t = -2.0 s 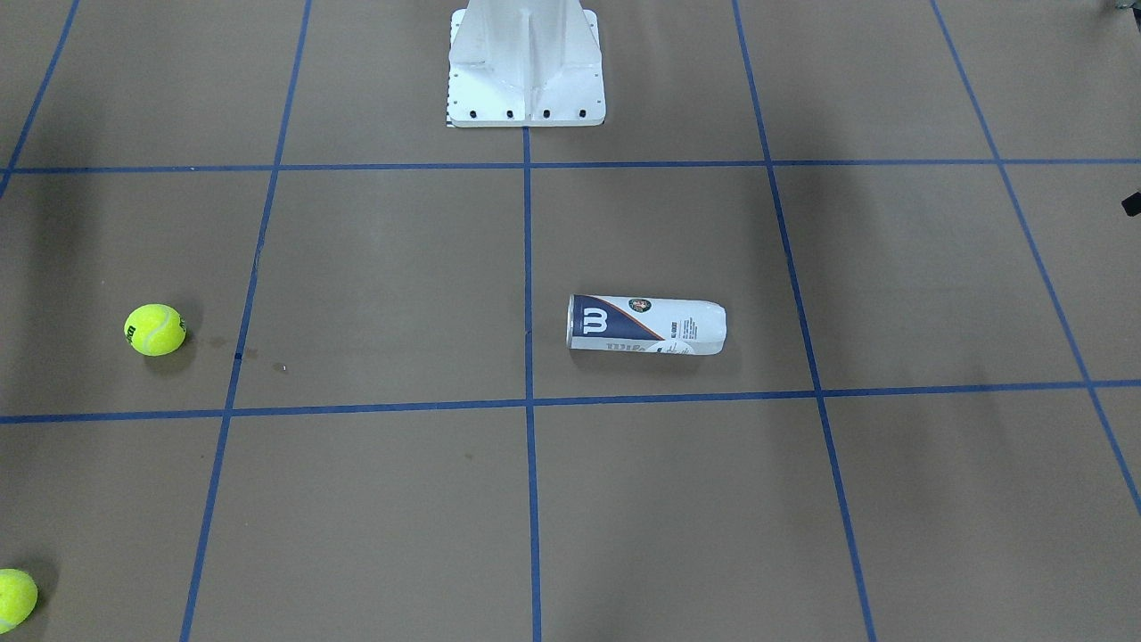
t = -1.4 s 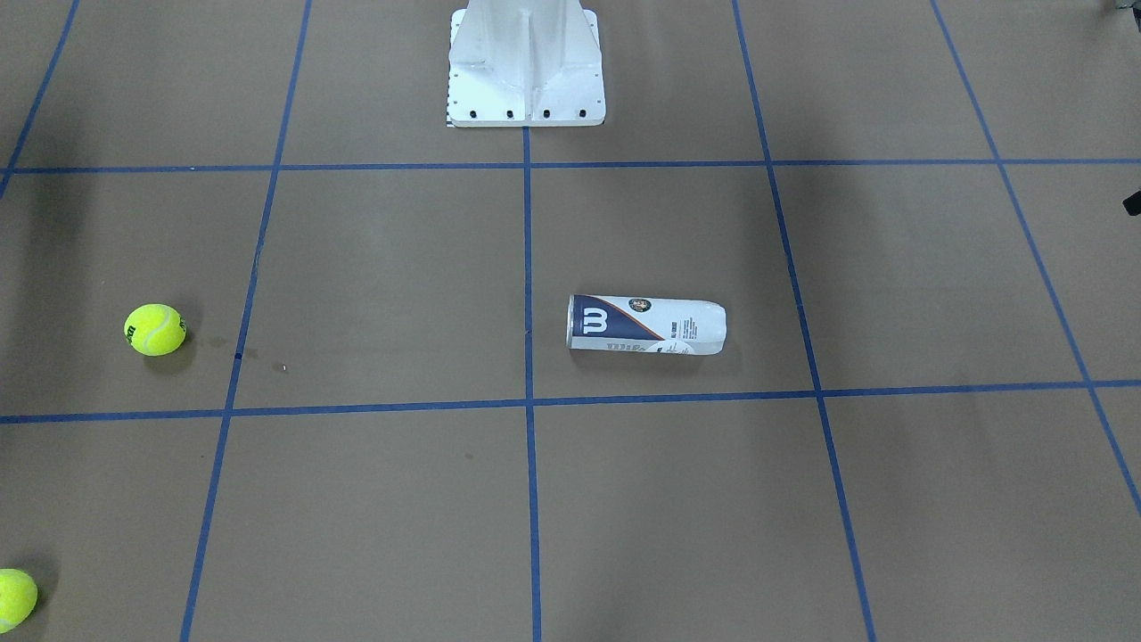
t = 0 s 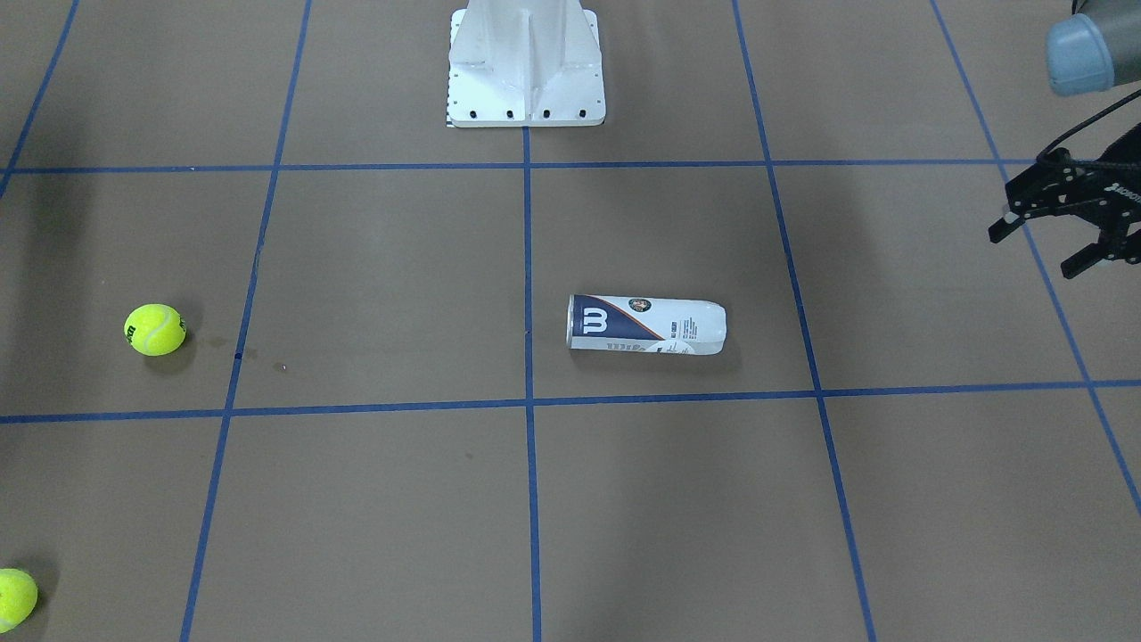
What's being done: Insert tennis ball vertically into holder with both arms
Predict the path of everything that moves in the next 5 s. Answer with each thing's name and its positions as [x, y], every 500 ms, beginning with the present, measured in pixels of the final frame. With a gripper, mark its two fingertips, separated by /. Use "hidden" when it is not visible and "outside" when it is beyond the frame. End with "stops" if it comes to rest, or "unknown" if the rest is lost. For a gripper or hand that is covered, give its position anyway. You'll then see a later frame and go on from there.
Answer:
robot's left gripper: [1065, 272]/[998, 239] [974, 278]/[907, 231] [927, 275]/[864, 222] [821, 270]/[768, 207] [733, 301]/[691, 235] [666, 325]/[639, 259] [622, 338]/[608, 275] [591, 343]/[584, 284] [580, 336]/[576, 279] [574, 341]/[571, 284] [575, 346]/[573, 291]

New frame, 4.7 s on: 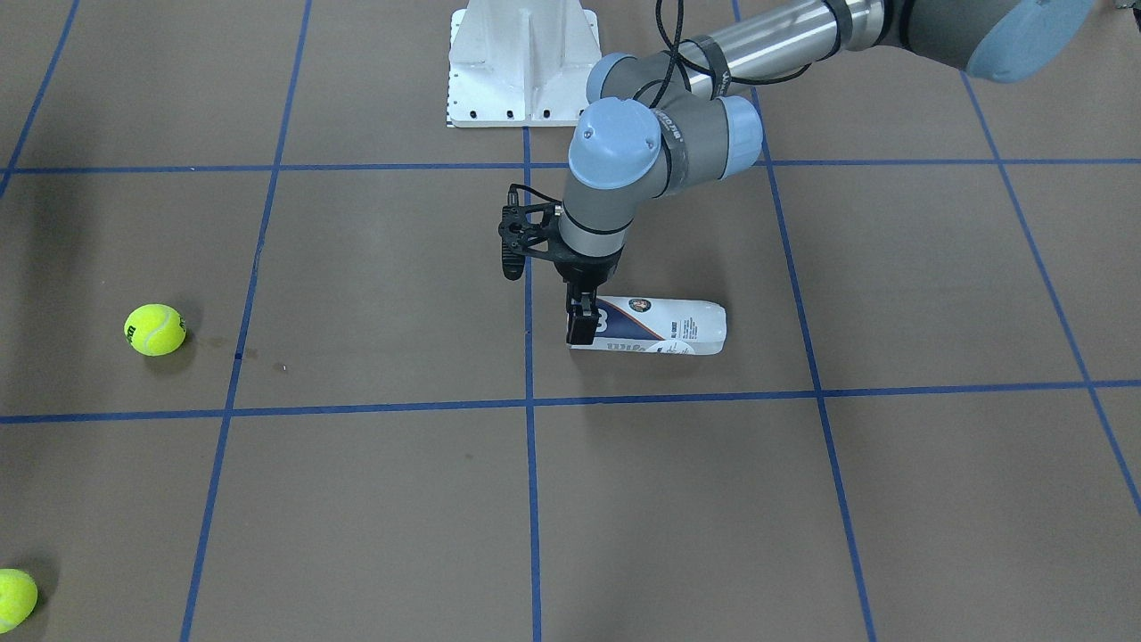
white tennis ball can: [647, 325] [647, 325] [647, 325] [647, 323] [646, 320] [638, 317] [622, 311] [578, 299] [527, 284] [497, 272] [499, 266]
robot's left gripper: [574, 343]/[571, 287] [576, 346]/[574, 292] [576, 346]/[574, 292] [575, 346]/[573, 292] [573, 343]/[571, 293] [568, 340]/[567, 296] [520, 322]/[517, 277] [481, 306]/[467, 258] [488, 297]/[462, 247] [480, 283]/[442, 229] [491, 272]/[451, 217]

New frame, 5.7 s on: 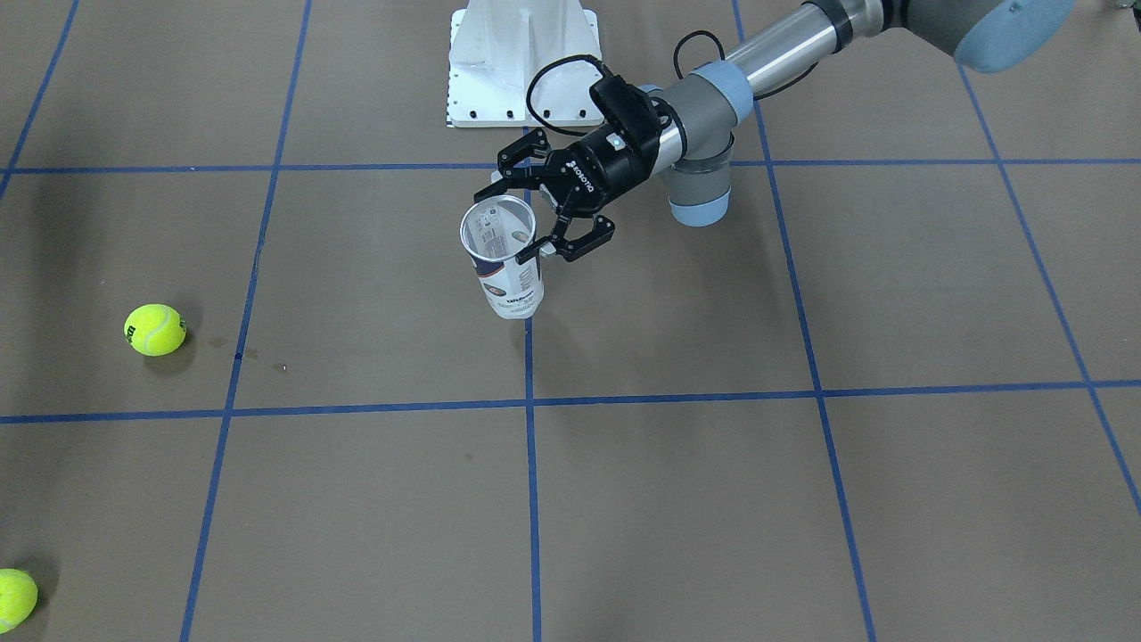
robot's left gripper: [515, 258]/[477, 206] [533, 261]/[495, 210] [542, 269]/[504, 219] [538, 264]/[500, 215] [536, 263]/[500, 215] [538, 261]/[502, 213] [534, 253]/[499, 205] [529, 240]/[495, 193] [532, 236]/[498, 189] stops

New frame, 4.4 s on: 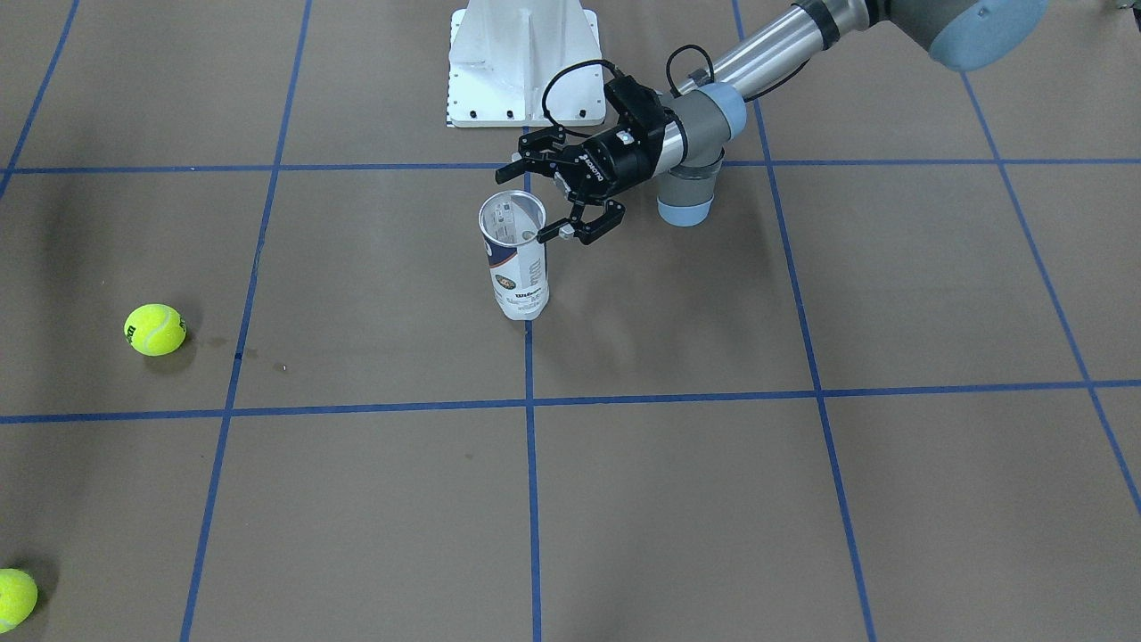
yellow tennis ball: [155, 330] [155, 330] [155, 330] [155, 330] [155, 330] [155, 330] [155, 330] [155, 330] [155, 330] [162, 325] [174, 314]
robot's right gripper: outside outside outside outside [50, 266]/outside [84, 269]/[11, 280] [124, 280]/[51, 290] [162, 297]/[89, 309] [181, 314]/[110, 327] [187, 317]/[119, 329] [188, 322]/[141, 331]

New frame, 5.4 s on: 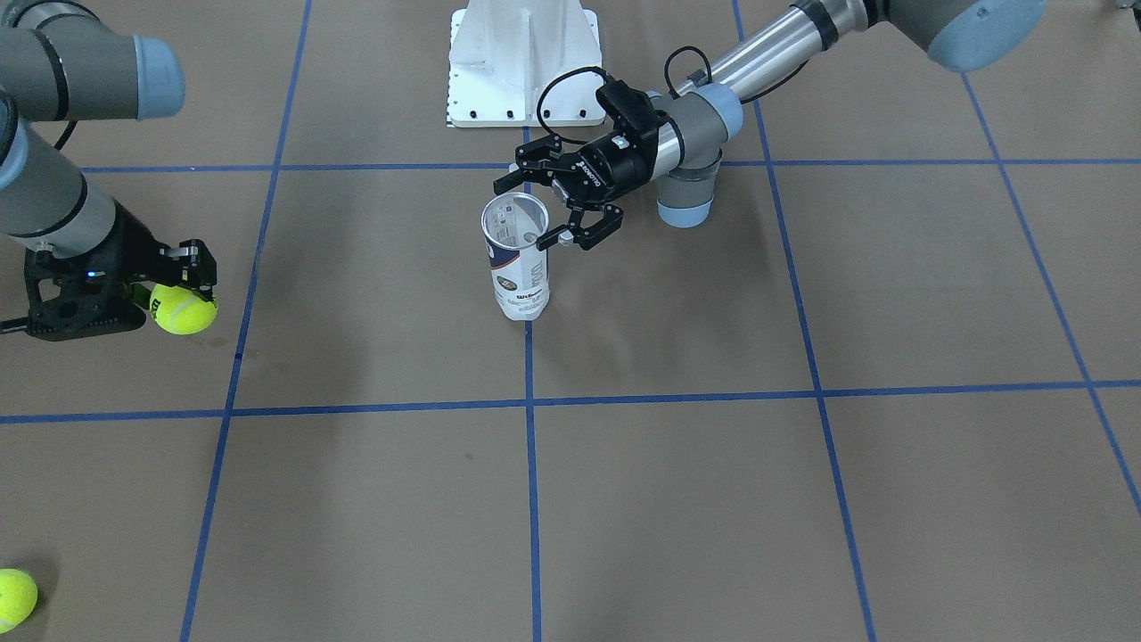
yellow tennis ball: [184, 307] [329, 251] [442, 211] [482, 206] [510, 203] hidden hidden hidden hidden hidden hidden
robot's right gripper: [211, 296]/[159, 303] [363, 241]/[311, 242] [485, 199]/[433, 198] [525, 194]/[473, 194] [534, 197]/[483, 196] [537, 195]/[484, 194] [547, 191]/[470, 191] [431, 262]/[352, 262] [219, 422]/[130, 422] [95, 534]/[5, 530] [35, 586]/outside

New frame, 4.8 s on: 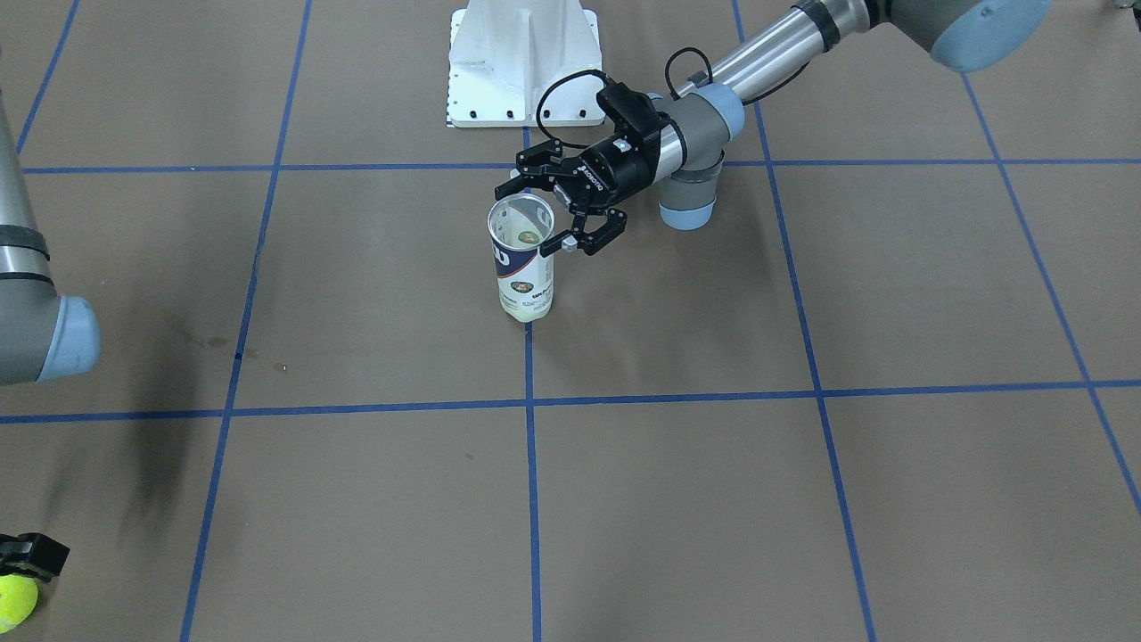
yellow tennis ball: [7, 599] [7, 599] [6, 599] [5, 599] [70, 537] [143, 467] [224, 394] [319, 317] [414, 239] [494, 184] [522, 198]
robot's right gripper: [48, 572]/outside [30, 601]/outside [41, 599]/outside [35, 599]/outside [33, 601]/outside [155, 508]/[102, 493] [267, 365]/[216, 350] [375, 257]/[327, 246] [470, 198]/[422, 191] [530, 180]/[481, 174] [552, 200]/[503, 192]

